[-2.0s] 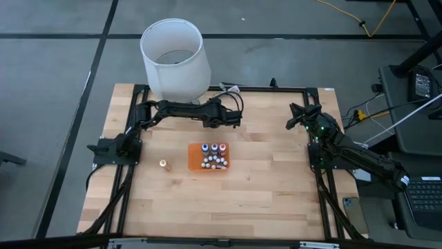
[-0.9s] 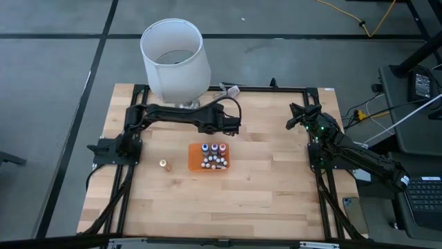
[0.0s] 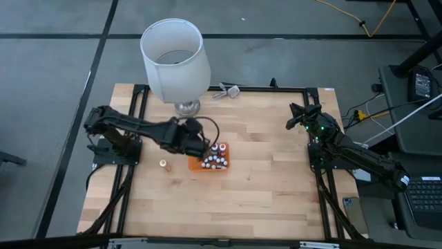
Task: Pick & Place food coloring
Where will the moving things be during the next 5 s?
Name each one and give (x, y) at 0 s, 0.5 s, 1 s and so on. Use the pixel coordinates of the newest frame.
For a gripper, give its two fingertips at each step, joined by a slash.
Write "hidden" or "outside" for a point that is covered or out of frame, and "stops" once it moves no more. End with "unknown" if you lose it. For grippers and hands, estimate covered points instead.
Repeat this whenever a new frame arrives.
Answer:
robot's left gripper: (192, 129)/(197, 133) (194, 142)/(198, 146) (196, 145)/(200, 149) (195, 145)/(201, 151) (189, 139)/(197, 147) (167, 149)/(178, 154) (159, 158)/(170, 162) (159, 159)/(170, 163) (163, 161)/(171, 164) (170, 158)/(174, 161) (182, 152)/(186, 156)

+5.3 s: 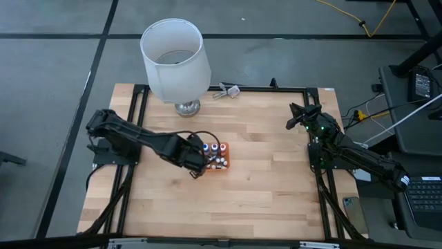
robot's left gripper: (190, 153)/(194, 157) (197, 157)/(200, 161) (195, 155)/(198, 160) (194, 147)/(199, 156) (190, 144)/(193, 162) (178, 141)/(180, 158) (170, 126)/(176, 141) (173, 128)/(178, 143) (172, 126)/(176, 142) stops

